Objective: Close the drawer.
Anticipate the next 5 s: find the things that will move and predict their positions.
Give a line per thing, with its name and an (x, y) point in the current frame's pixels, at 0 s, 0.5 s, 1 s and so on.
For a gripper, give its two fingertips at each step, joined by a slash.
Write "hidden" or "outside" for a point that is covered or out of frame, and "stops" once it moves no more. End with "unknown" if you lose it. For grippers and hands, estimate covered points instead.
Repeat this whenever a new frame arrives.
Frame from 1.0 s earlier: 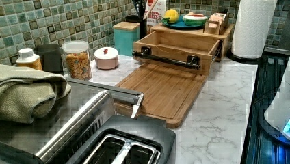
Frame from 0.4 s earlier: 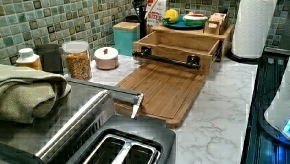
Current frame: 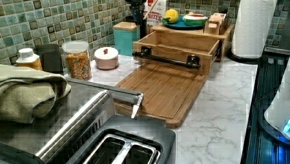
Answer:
wooden drawer with black handle: (177, 51) (177, 51) (177, 51) (177, 51) (177, 51) (179, 50) (182, 47) (186, 43) (190, 39) stops
black robot gripper: (138, 25)/(139, 24) (140, 44)/(141, 43) (156, 70)/(158, 68) (162, 77)/(163, 76) (161, 76)/(163, 74) (166, 70)/(168, 68) (171, 65)/(172, 64) (178, 58)/(180, 56) (186, 50)/(187, 48) stops

